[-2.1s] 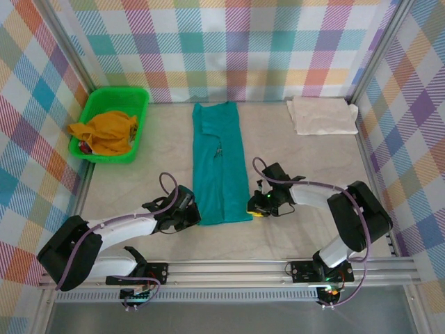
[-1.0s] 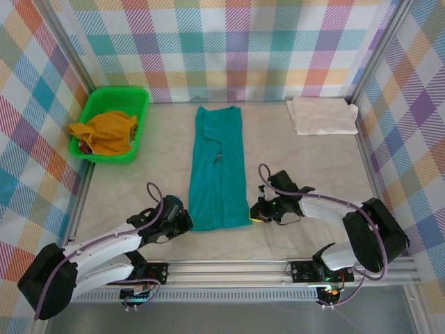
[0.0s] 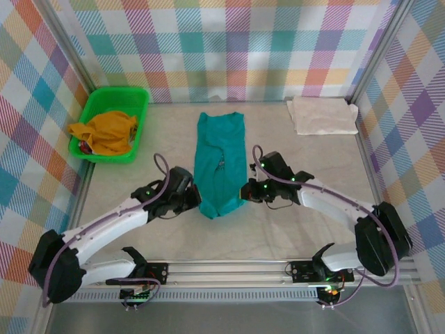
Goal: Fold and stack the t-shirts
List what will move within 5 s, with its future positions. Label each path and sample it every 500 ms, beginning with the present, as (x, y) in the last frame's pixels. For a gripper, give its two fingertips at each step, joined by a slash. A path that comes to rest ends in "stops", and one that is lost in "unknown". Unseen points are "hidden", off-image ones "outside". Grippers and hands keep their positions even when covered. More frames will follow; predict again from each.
teal t-shirt: (220, 165) (220, 160) (220, 156) (220, 154) (220, 152) (220, 150) (220, 150) (220, 150) (220, 150) (221, 151) (218, 156)
robot's left gripper: (197, 199)/(198, 199) (196, 180)/(196, 180) (198, 165)/(198, 165) (197, 160)/(197, 160) (197, 157)/(198, 157) (185, 136)/(196, 133) (211, 171)/(211, 171) (213, 151)/(213, 151) (198, 140)/(198, 140) (202, 178)/(202, 178) (201, 188)/(201, 188)
robot's right gripper: (241, 196)/(241, 196) (245, 178)/(245, 178) (246, 164)/(246, 164) (248, 160)/(248, 160) (244, 155)/(245, 156) (253, 136)/(257, 140) (243, 164)/(243, 164) (242, 165)/(243, 165) (243, 162)/(244, 163) (241, 170)/(241, 170) (244, 189)/(244, 190)

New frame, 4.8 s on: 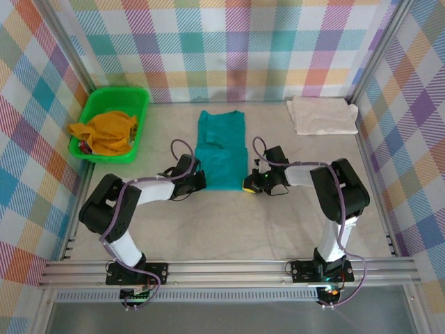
robot's left gripper: (202, 182)/(202, 182) (191, 193)/(194, 192) (191, 204)/(197, 202) (192, 197)/(200, 194) (188, 200)/(197, 196) (193, 196)/(197, 195) (194, 194)/(194, 194) stops
robot's right gripper: (243, 188)/(244, 188) (249, 192)/(250, 193) (247, 191)/(252, 194) (245, 188)/(250, 191) stops

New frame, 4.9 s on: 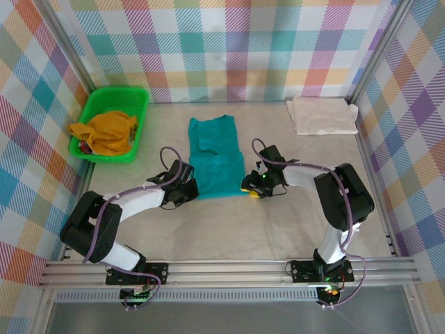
teal t-shirt: (216, 159) (216, 159) (213, 159) (219, 167) (223, 169) (224, 163) (224, 156) (225, 152) stops
robot's left gripper: (193, 193)/(193, 193) (193, 194)/(193, 194) (190, 193)/(190, 193) (193, 212)/(193, 212) (196, 172)/(196, 172) (195, 158)/(195, 158) (203, 146)/(203, 146) (192, 125)/(205, 121) (217, 147)/(220, 146) (207, 135)/(210, 133) (200, 140)/(205, 138)
robot's right gripper: (242, 189)/(248, 193) (241, 189)/(244, 191) (241, 185)/(242, 185) (251, 206)/(251, 206) (248, 172)/(248, 172) (251, 154)/(251, 154) (249, 140)/(249, 140) (243, 116)/(248, 120) (243, 137)/(244, 137) (236, 123)/(236, 123) (235, 129)/(237, 130)

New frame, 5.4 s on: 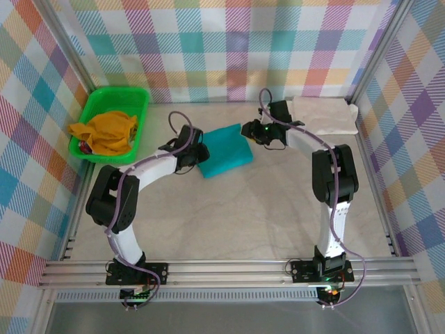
teal t-shirt: (222, 150) (222, 151) (222, 151) (221, 152) (222, 150) (244, 128) (271, 113) (275, 113) (281, 108) (294, 106) (307, 108)
robot's left gripper: (198, 155)/(204, 153) (201, 166)/(204, 165) (201, 166)/(204, 165) (200, 166)/(206, 164) (186, 157)/(202, 150) (191, 168)/(209, 166) (203, 164)/(222, 164) (213, 161)/(231, 167) (210, 160)/(230, 167) (207, 159)/(228, 167) (206, 159)/(227, 167)
robot's right gripper: (241, 133)/(246, 136) (238, 138)/(247, 142) (232, 141)/(241, 145) (228, 149)/(229, 150) (233, 145)/(234, 145) (252, 120)/(253, 120) (277, 105)/(278, 105) (282, 104)/(283, 104) (288, 99)/(289, 98) (300, 96)/(301, 95) (317, 93)/(318, 93)

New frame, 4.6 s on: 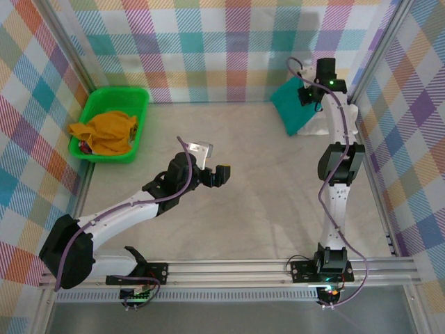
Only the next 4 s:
teal t-shirt: (296, 105) (309, 108) (319, 110) stops
robot's left gripper: (207, 159)/(228, 166) (205, 159)/(226, 166) (199, 158)/(222, 165) (178, 153)/(204, 157) (129, 172)/(156, 166) (125, 179)/(150, 173) (132, 173)/(156, 168) (141, 161)/(164, 158) (142, 164)/(165, 162)
robot's right gripper: (304, 95)/(305, 94) (320, 97)/(321, 96) (328, 106)/(343, 102) (328, 82)/(353, 83) (298, 144)/(323, 147) (294, 164)/(318, 166) (293, 158)/(317, 158) stops

